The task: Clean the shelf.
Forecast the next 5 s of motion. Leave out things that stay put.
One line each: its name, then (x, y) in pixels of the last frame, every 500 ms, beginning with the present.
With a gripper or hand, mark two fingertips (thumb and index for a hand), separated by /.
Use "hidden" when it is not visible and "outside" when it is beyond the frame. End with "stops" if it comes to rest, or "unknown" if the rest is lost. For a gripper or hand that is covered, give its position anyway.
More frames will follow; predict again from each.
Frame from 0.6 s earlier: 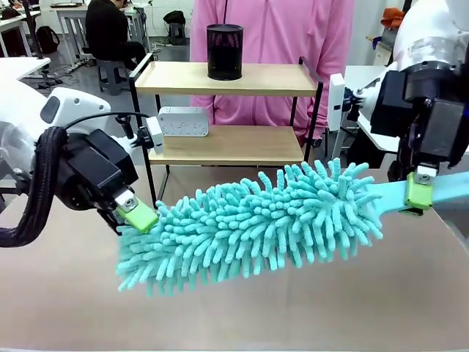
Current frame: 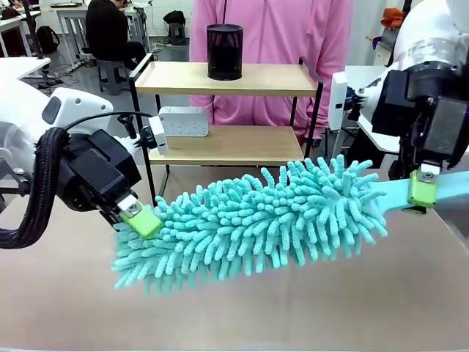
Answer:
turquoise microfiber duster: (283, 220) (284, 221) (285, 223) (282, 226) (251, 201) (149, 121) hidden hidden (20, 136) (19, 133) (18, 131)
robot's left gripper: (167, 250)/(172, 259) (179, 249)/(181, 252) (177, 251)/(180, 256) (176, 251)/(179, 256) (160, 234)/(164, 240) (43, 164)/(53, 172) outside outside (4, 142)/(5, 149) outside outside/(0, 148)
robot's right gripper: (415, 210)/(420, 204) (417, 209)/(422, 203) (418, 209)/(423, 203) (409, 213)/(436, 177) (397, 175)/(415, 137) (450, 151)/outside (460, 154)/outside (454, 159)/outside stops

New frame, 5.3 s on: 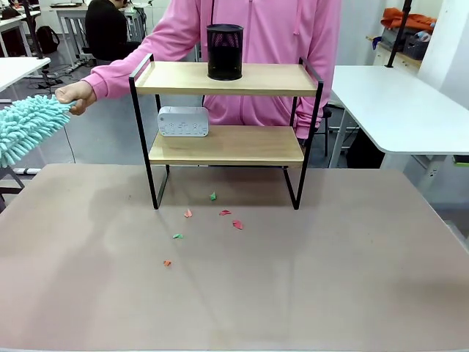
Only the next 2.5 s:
turquoise microfiber duster: (18, 131) (35, 118) (95, 78) (155, 39) (171, 31) (177, 31)
human hand: (60, 100)/(63, 106) (69, 95)/(73, 102) (119, 93)/(125, 99) (168, 91)/(177, 96) (181, 90)/(190, 95) (185, 89)/(194, 94)
robot's left gripper: outside outside/(2, 151) (6, 104)/(22, 149) (71, 148)/(76, 190) (54, 136)/(62, 179) (54, 136)/(62, 179)

